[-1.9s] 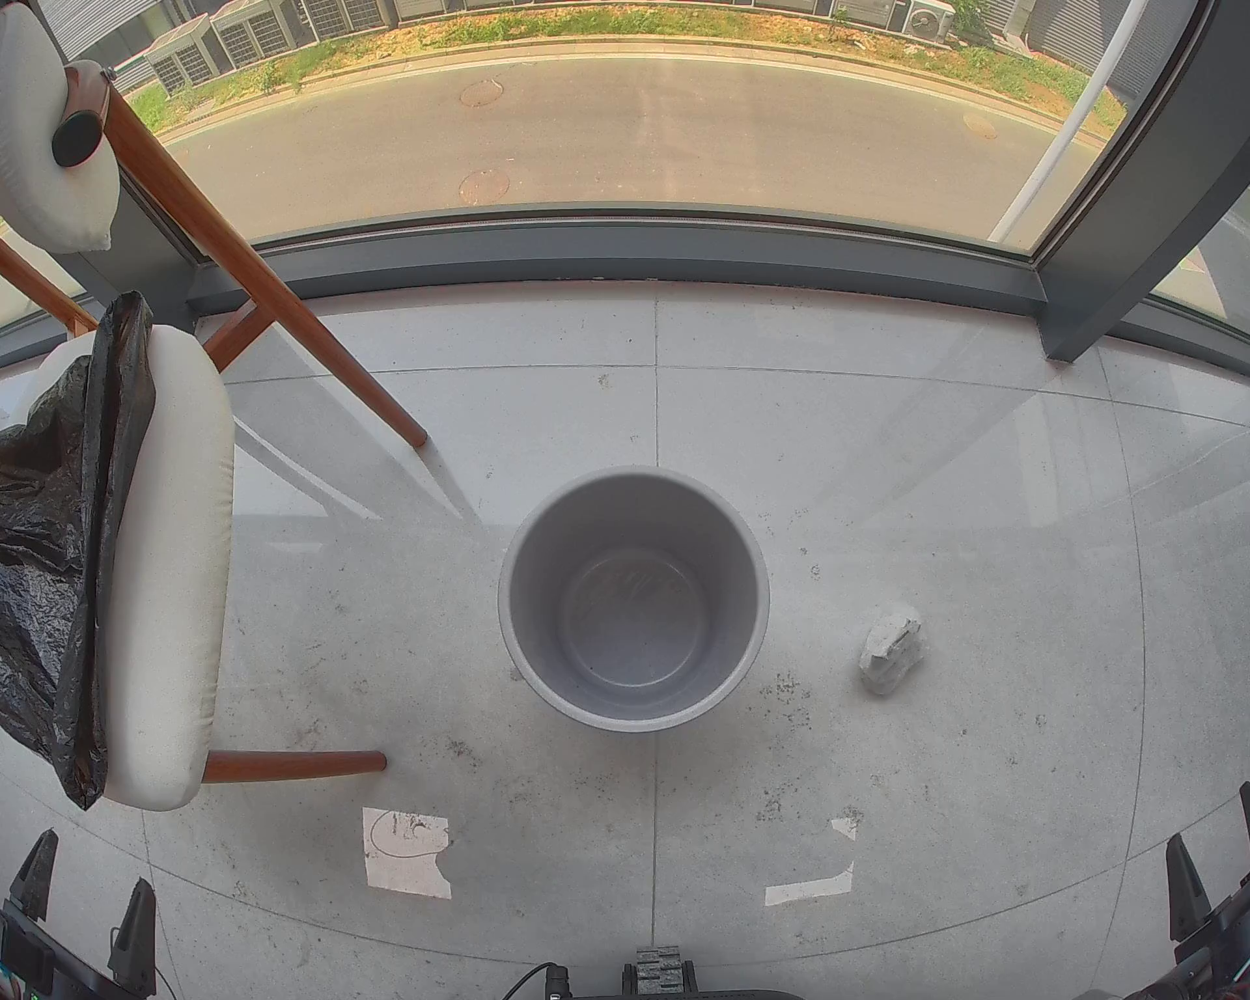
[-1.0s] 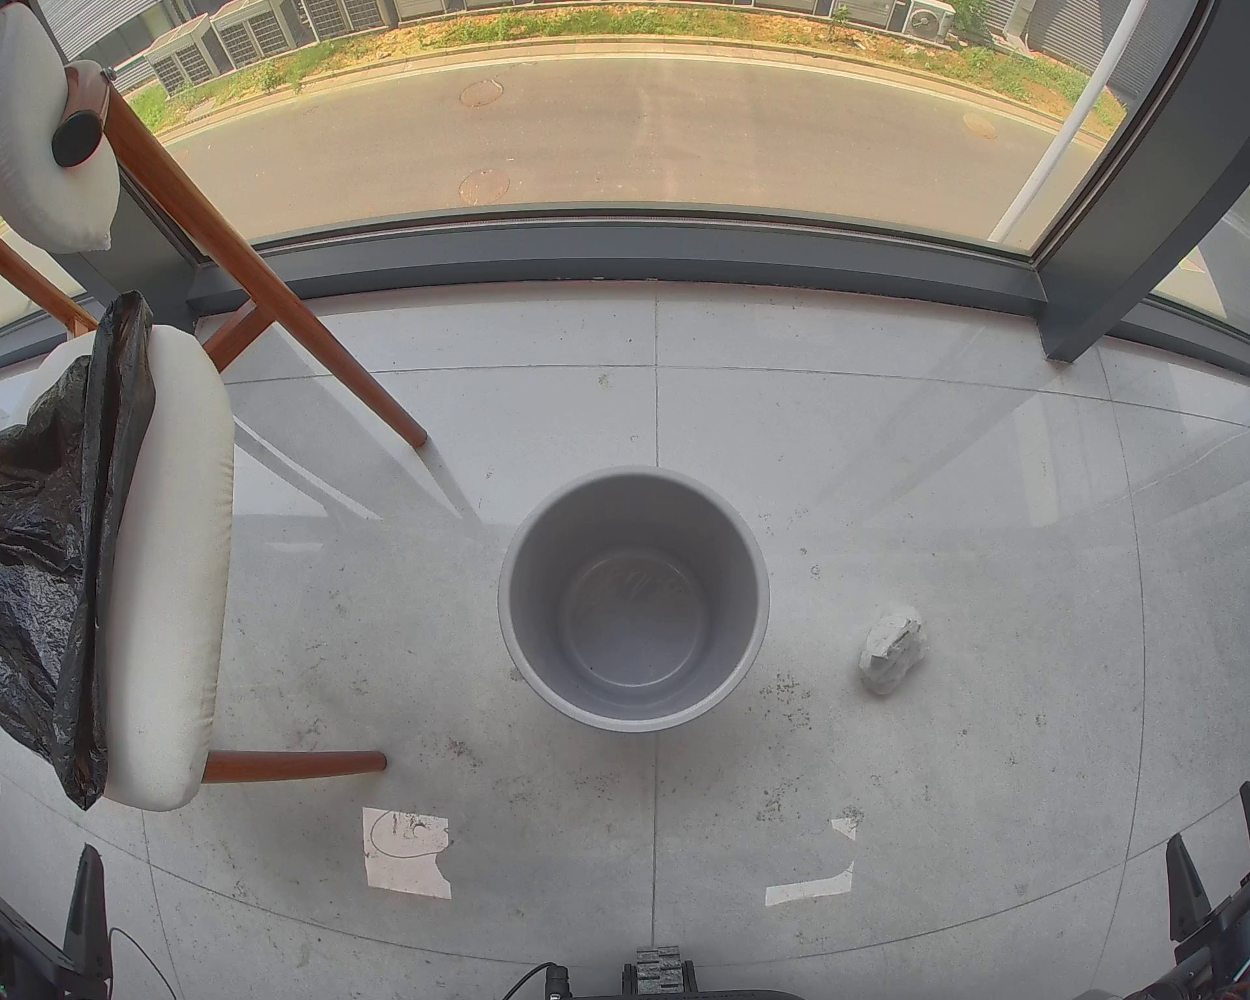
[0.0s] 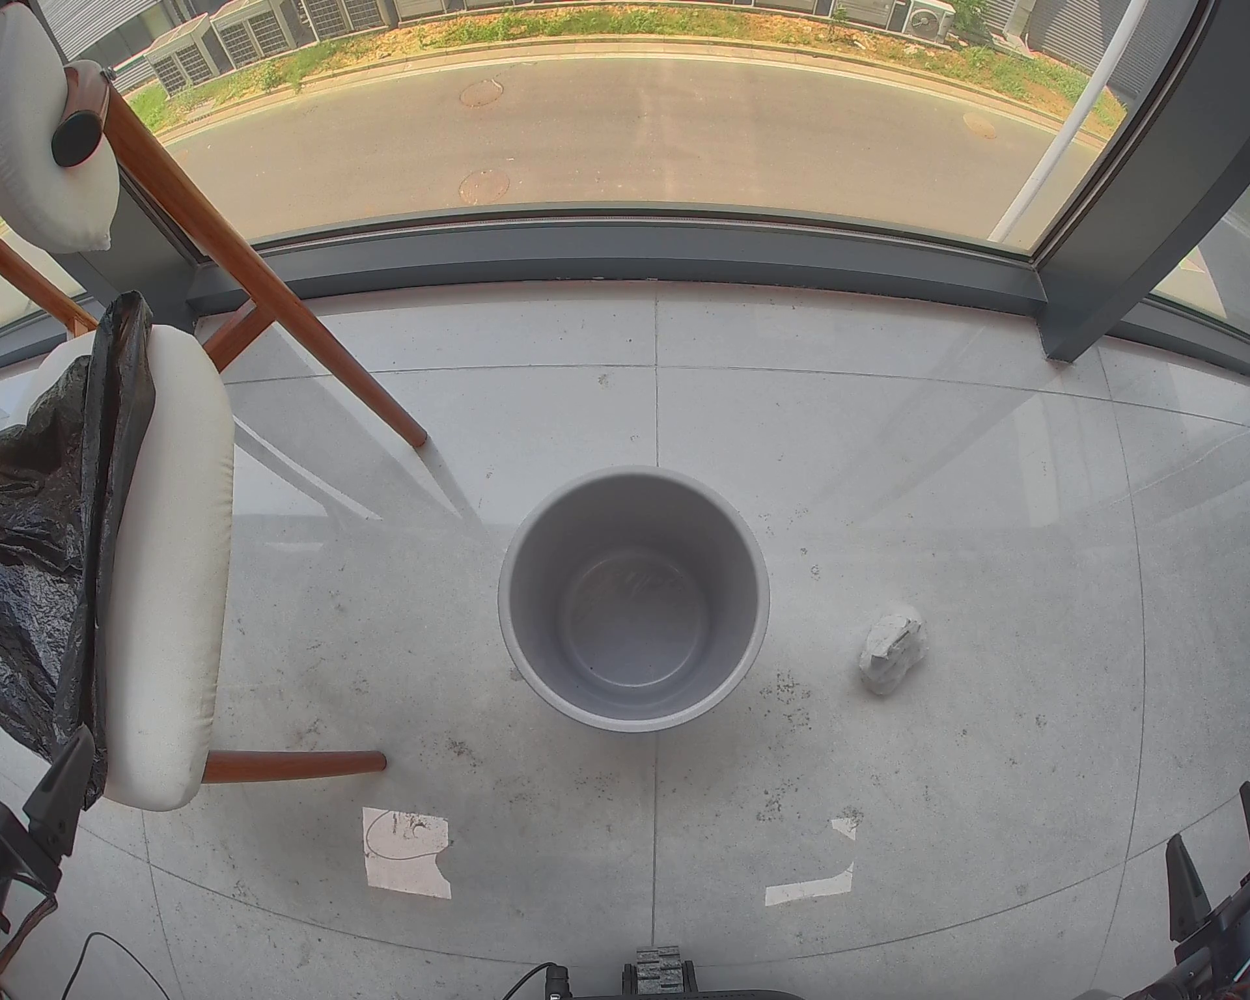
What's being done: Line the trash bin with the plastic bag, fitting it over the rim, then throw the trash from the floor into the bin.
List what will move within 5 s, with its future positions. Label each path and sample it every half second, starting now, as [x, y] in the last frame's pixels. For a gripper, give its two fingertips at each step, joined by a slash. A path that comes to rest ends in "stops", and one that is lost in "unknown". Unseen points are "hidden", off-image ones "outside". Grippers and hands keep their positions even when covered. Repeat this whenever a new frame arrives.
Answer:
black plastic bag: [55, 547] [55, 547] [55, 547] [55, 547] [55, 546] [56, 544] [57, 543] [55, 549] [82, 558] [131, 568] [199, 562]
robot's left gripper: [2, 697]/[87, 735] [20, 637]/[101, 643] [45, 568]/[125, 555] [71, 547]/[145, 530] [82, 501]/[156, 481] [90, 509]/[164, 491] [122, 503]/[126, 502] [110, 497]/[114, 496] [151, 519]/[155, 519] [210, 543]/[214, 543] [284, 538]/[287, 539]

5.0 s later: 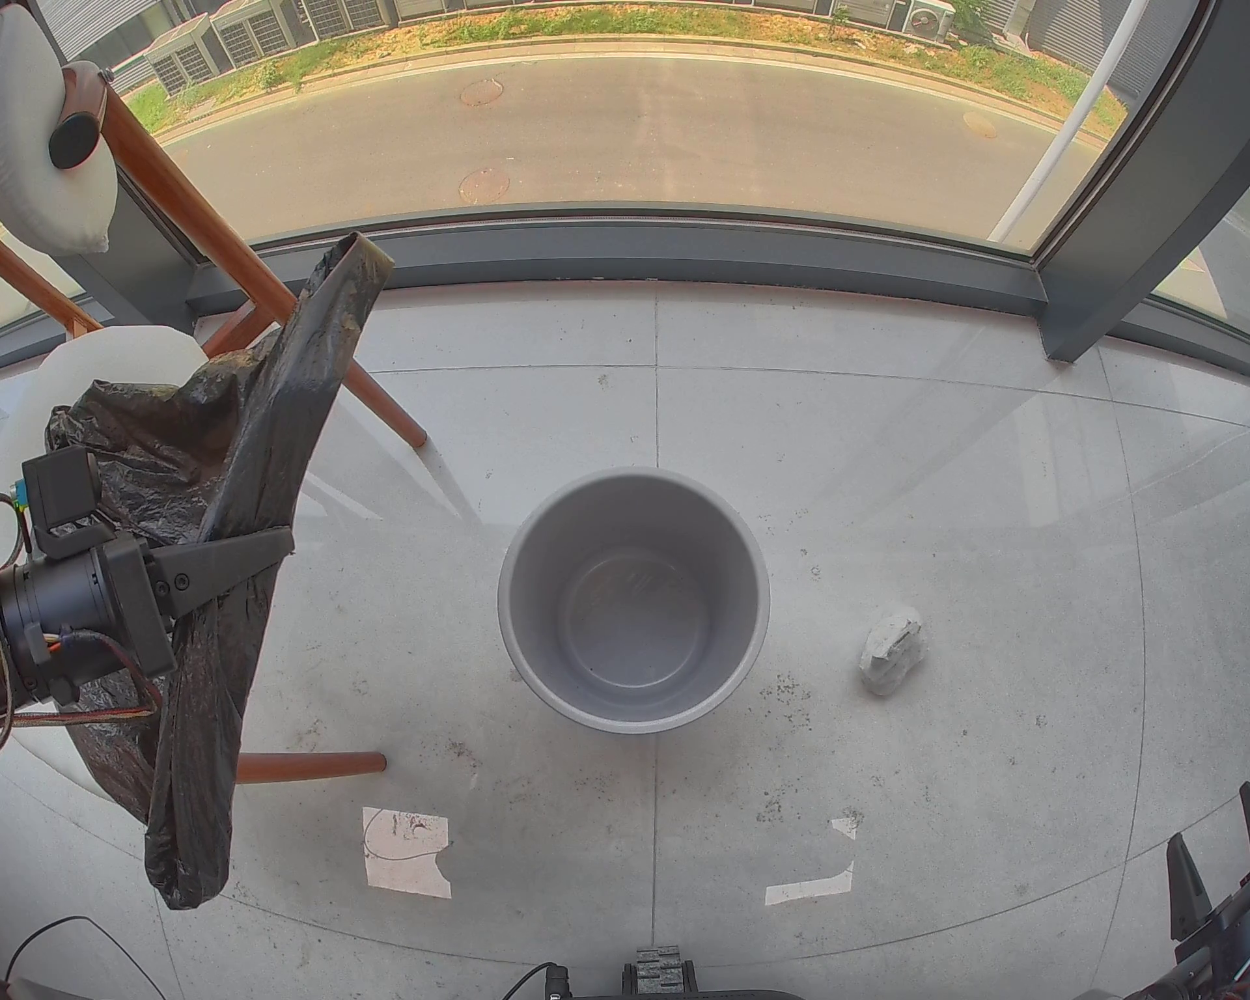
black plastic bag: [199, 562] [289, 537] [412, 518] [551, 551] [582, 545] [587, 577] [593, 610] [596, 617] [596, 588] [585, 582] [609, 601]
robot's left gripper: [284, 538]/[287, 539] [382, 518]/[385, 519] [539, 488]/[544, 489] [662, 524]/[668, 526] [693, 506]/[699, 507] [720, 503]/[727, 504] [710, 556]/[717, 558] [667, 554]/[674, 557] [679, 567]/[685, 572] [670, 596]/[674, 603] [697, 632]/[702, 640]

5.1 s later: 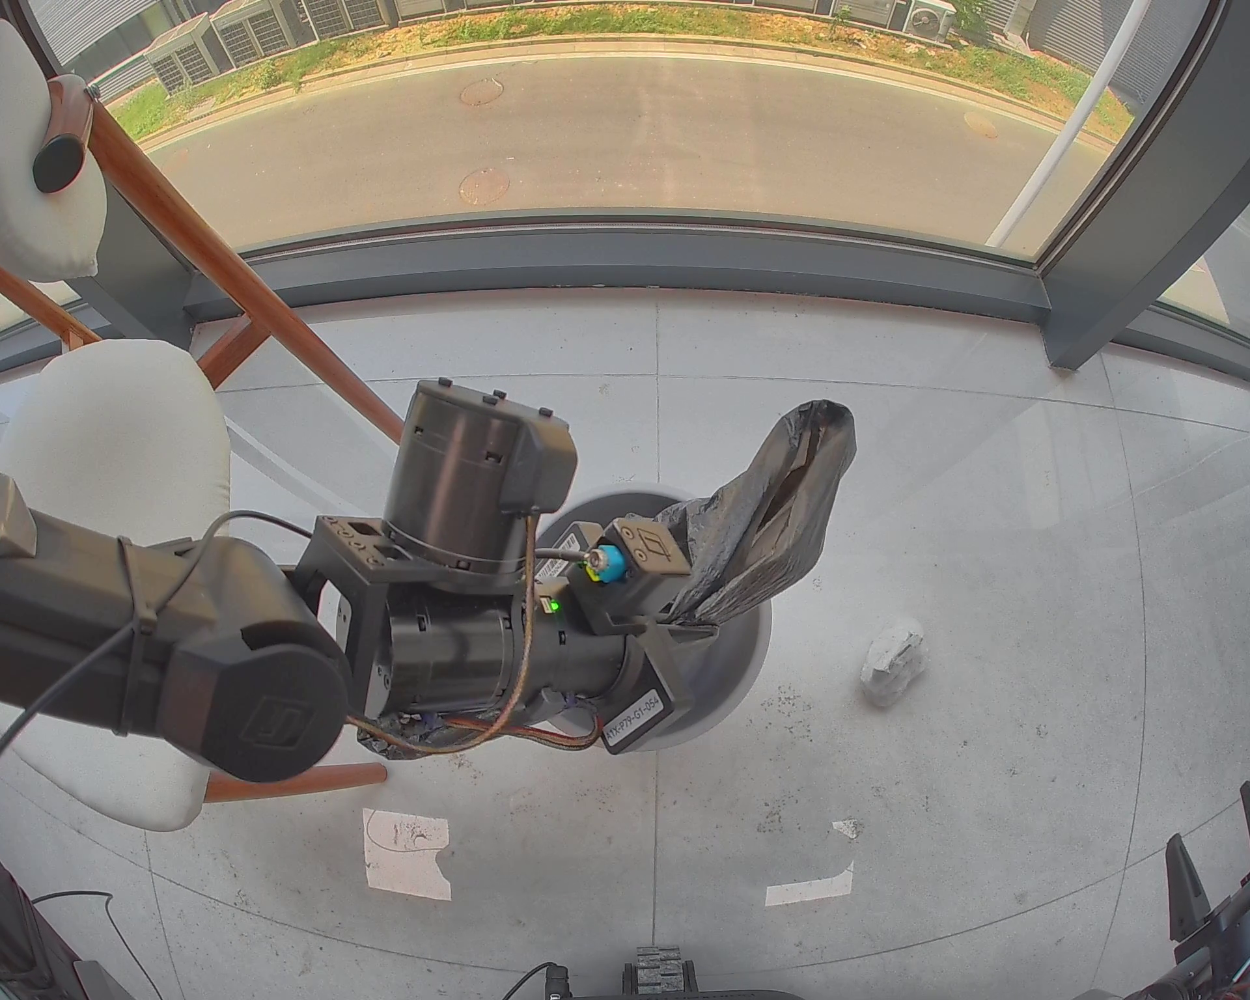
black plastic bag: [615, 605] [611, 619] [593, 625] [577, 627] [568, 631] [562, 629] [564, 629] [578, 632] [592, 633] [594, 635] [607, 637]
robot's left gripper: [705, 626]/[709, 634] [690, 661]/[695, 668] [654, 663]/[659, 670] [624, 686]/[629, 694] [607, 703]/[612, 711] [612, 694]/[618, 702] [611, 695]/[616, 702] [632, 693]/[637, 700] stops
robot's right gripper: [1175, 836]/[1242, 790] [1187, 826]/outside [1186, 840]/outside [1213, 749]/[1247, 694] [1212, 530]/[1216, 551] [1105, 537]/[1126, 571] [973, 466]/[1033, 531] [822, 517]/[920, 562] [729, 525]/[844, 559] [700, 551]/[820, 566] [714, 564]/[833, 567]

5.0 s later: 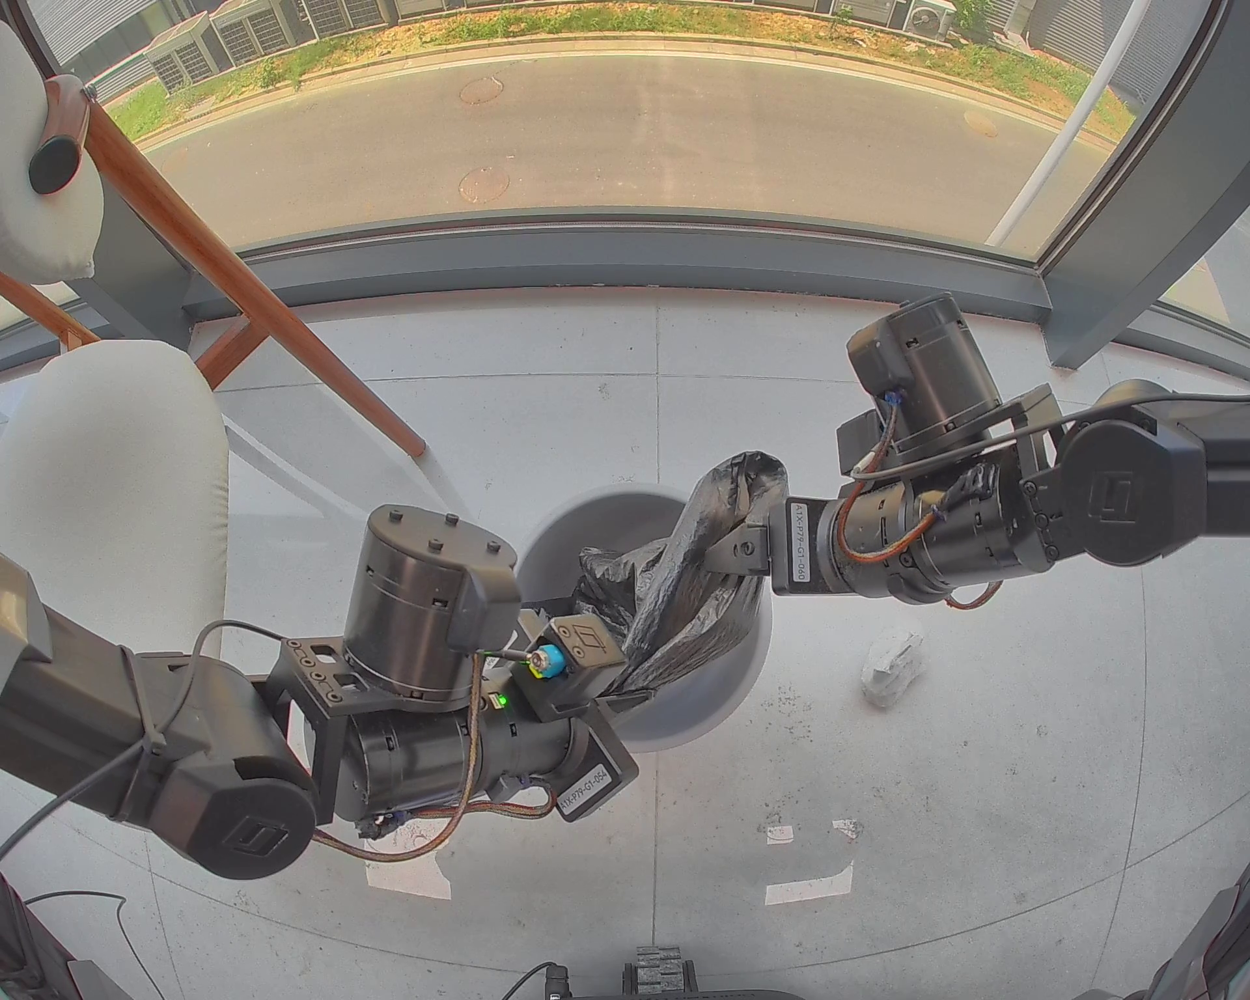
black plastic bag: [607, 637] [625, 637] [631, 639] [646, 641] [663, 641] [671, 641] [672, 641] [673, 640] [671, 635] [665, 627] [652, 626]
robot's left gripper: [640, 690]/[645, 697] [646, 683]/[650, 689] [650, 680]/[655, 687] [668, 679]/[673, 685] [641, 644]/[717, 734] [622, 627]/[710, 723] [605, 604]/[693, 690] [628, 616]/[689, 674] [653, 643]/[658, 647] [625, 584]/[629, 588] [562, 535]/[567, 538]
robot's right gripper: [714, 564]/[833, 567] [722, 566]/[817, 569] [761, 566]/[767, 566] [775, 571]/[781, 571] [794, 565]/[800, 565] [794, 566]/[800, 566] [796, 559]/[802, 559] [800, 554]/[806, 554] [801, 544]/[806, 544] [803, 571]/[808, 570] [824, 595]/[830, 594]

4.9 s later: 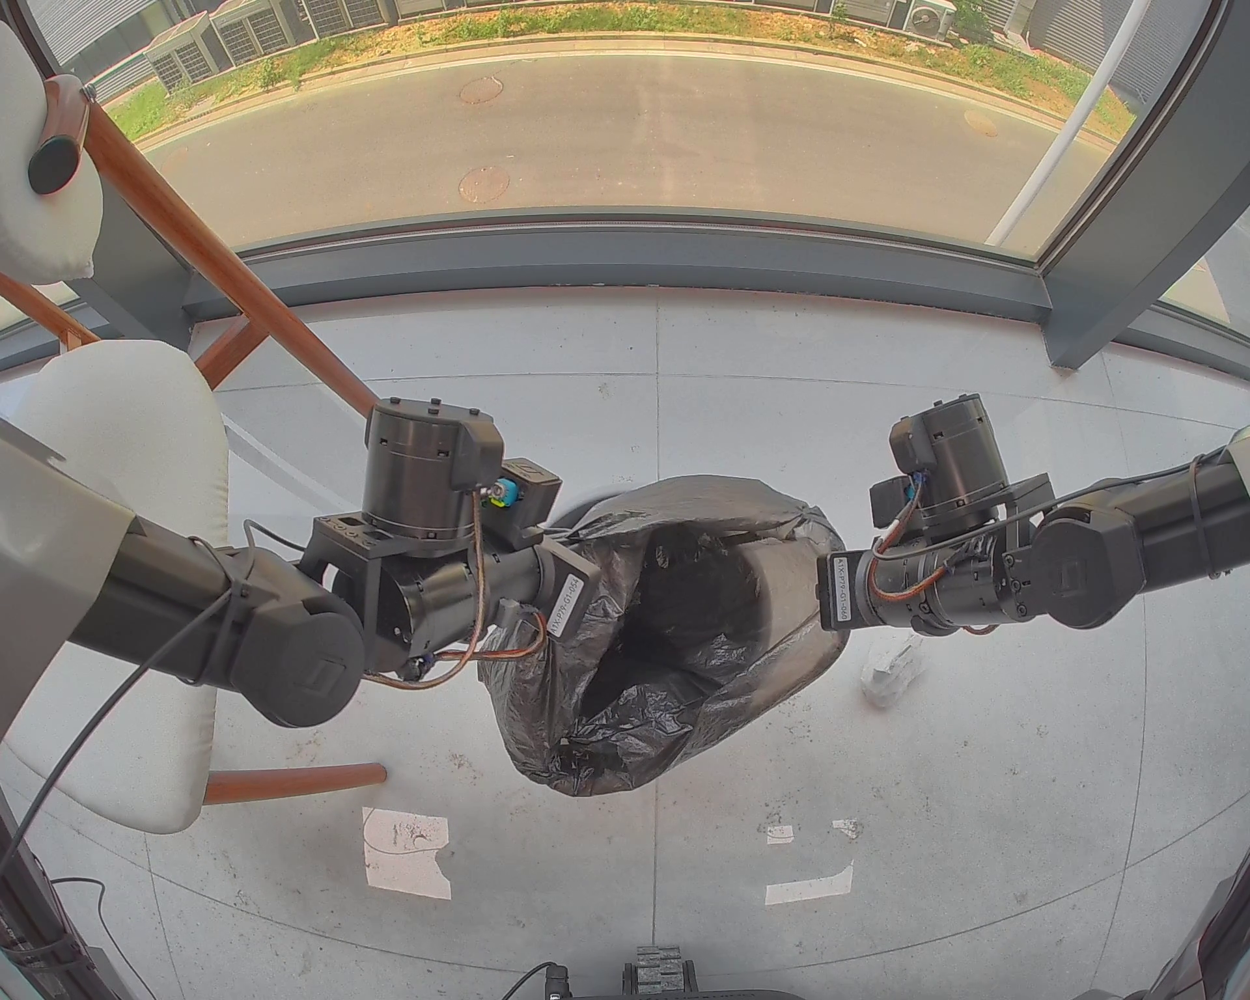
black plastic bag: [654, 629] [644, 616] [642, 602] [638, 603] [630, 599] [624, 599] [629, 613] stops
robot's left gripper: [572, 541]/[576, 544] [559, 518]/[564, 520] [558, 491]/[563, 493] [546, 491]/[551, 494] [520, 473]/[525, 475] [503, 466]/[508, 468] [465, 450]/[530, 476] [451, 442]/[550, 482] [443, 436]/[546, 482] [443, 472]/[542, 540] [433, 480]/[534, 552]
robot's right gripper: [822, 593]/[827, 592] [800, 548]/[805, 548] [799, 529]/[807, 528] [763, 528]/[854, 519] [868, 476]/[957, 476] [958, 459]/[1038, 466] [976, 458]/[1055, 466] [990, 466]/[1067, 475] [976, 462]/[1054, 476] [970, 518]/[1042, 532] [936, 572]/[1006, 582]

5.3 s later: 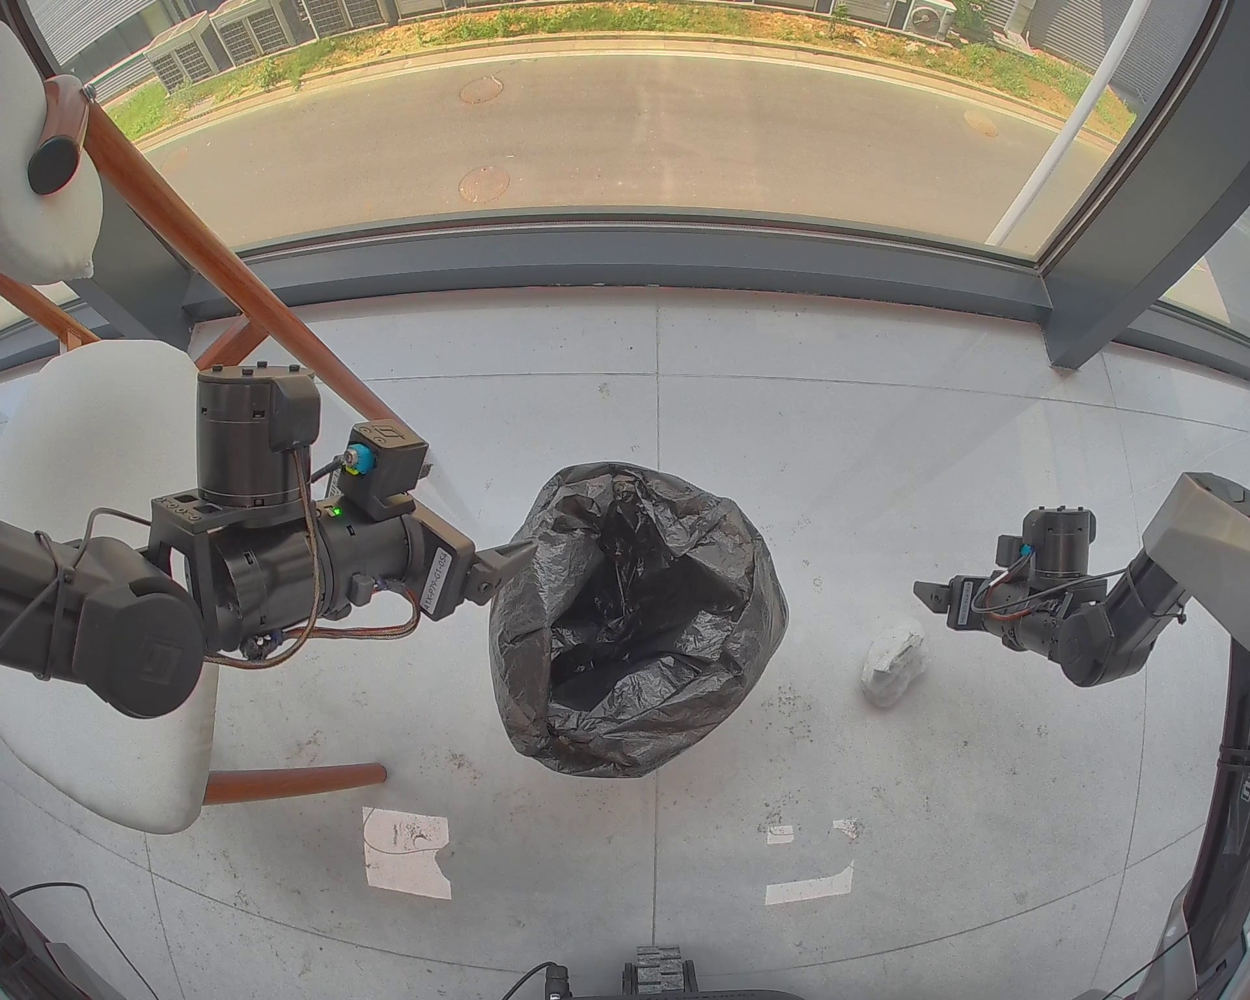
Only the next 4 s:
crumpled white trash: [893, 664] [893, 664] [893, 664] [891, 667] [896, 659] [925, 629] [926, 596] [852, 578] [778, 560]
robot's left gripper: [428, 474]/[530, 544] [429, 480]/[530, 549] [432, 491]/[531, 560] [433, 496]/[533, 565] [433, 502]/[532, 572] [432, 498]/[531, 568] [417, 520]/[516, 596] [409, 527]/[506, 605] [404, 538]/[501, 617]
robot's right gripper: [918, 588]/[985, 592] [899, 623]/[965, 637] [877, 617]/[941, 635] [869, 626]/[932, 644] [891, 637]/[897, 639] [916, 598]/[924, 600] [957, 540]/[965, 542] [888, 511]/[898, 512] [775, 496]/[787, 496]

